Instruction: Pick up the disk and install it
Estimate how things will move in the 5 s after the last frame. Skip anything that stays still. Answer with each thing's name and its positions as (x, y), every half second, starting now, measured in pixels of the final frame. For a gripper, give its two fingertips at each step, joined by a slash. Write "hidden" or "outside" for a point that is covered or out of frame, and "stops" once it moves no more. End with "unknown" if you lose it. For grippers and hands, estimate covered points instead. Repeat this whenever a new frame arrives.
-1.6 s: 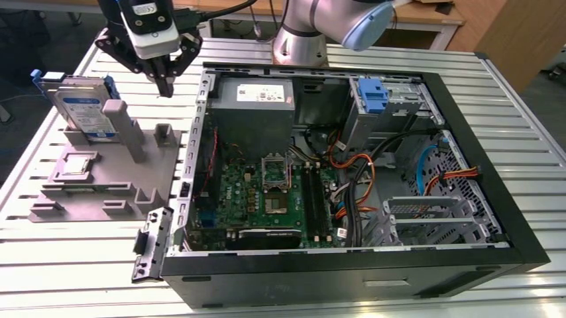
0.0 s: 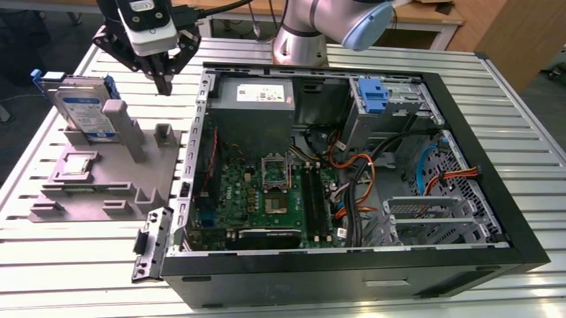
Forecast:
gripper: (167, 93)/(167, 93) (165, 93)/(165, 93) (164, 93)/(164, 93) (163, 93)/(163, 93) (162, 93)/(162, 93) (161, 93)/(161, 93) (161, 93)/(160, 93) (160, 93)/(160, 93) (159, 92)/(159, 92) (154, 92)/(154, 92) (151, 91)/(151, 91)

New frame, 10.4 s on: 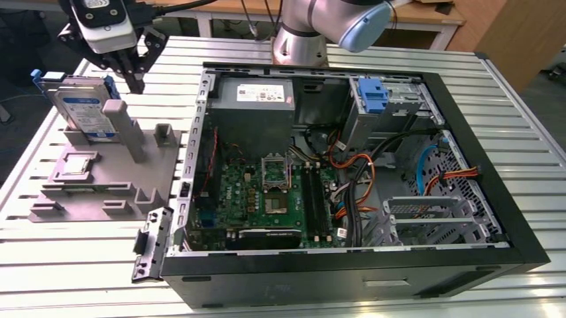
gripper: (139, 91)/(139, 91) (138, 91)/(138, 91) (137, 91)/(137, 91) (136, 91)/(136, 91) (135, 91)/(135, 91) (133, 91)/(133, 91) (130, 90)/(130, 90) (126, 89)/(126, 89) (123, 89)/(123, 89) stops

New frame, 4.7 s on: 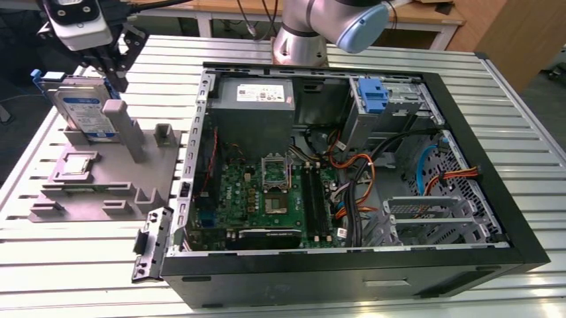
gripper: (122, 89)/(122, 89) (121, 89)/(121, 89) (119, 89)/(119, 89) (117, 89)/(117, 89) (116, 89)/(116, 89) (114, 89)/(114, 89) (112, 88)/(112, 88) (110, 88)/(110, 88) (108, 88)/(108, 88) stops

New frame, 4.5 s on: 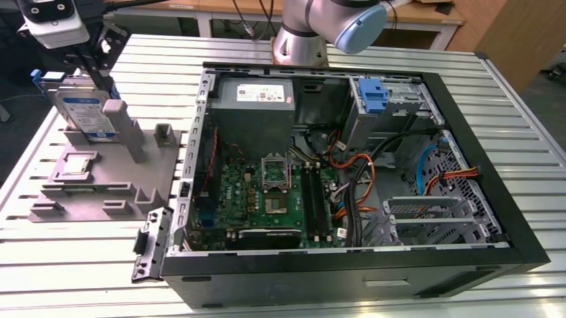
gripper: (106, 88)/(106, 88) (106, 88)/(106, 88) (105, 88)/(105, 88) (105, 88)/(105, 88) (104, 87)/(104, 87) (102, 84)/(102, 84) (92, 83)/(92, 83) (85, 83)/(85, 83) stops

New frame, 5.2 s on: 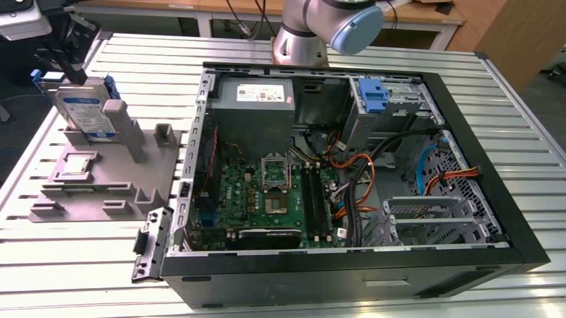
gripper: (79, 82)/(79, 82) (73, 82)/(73, 82) (70, 79)/(70, 79) (62, 77)/(61, 77) (55, 73)/(55, 73) (52, 71)/(52, 71) stops

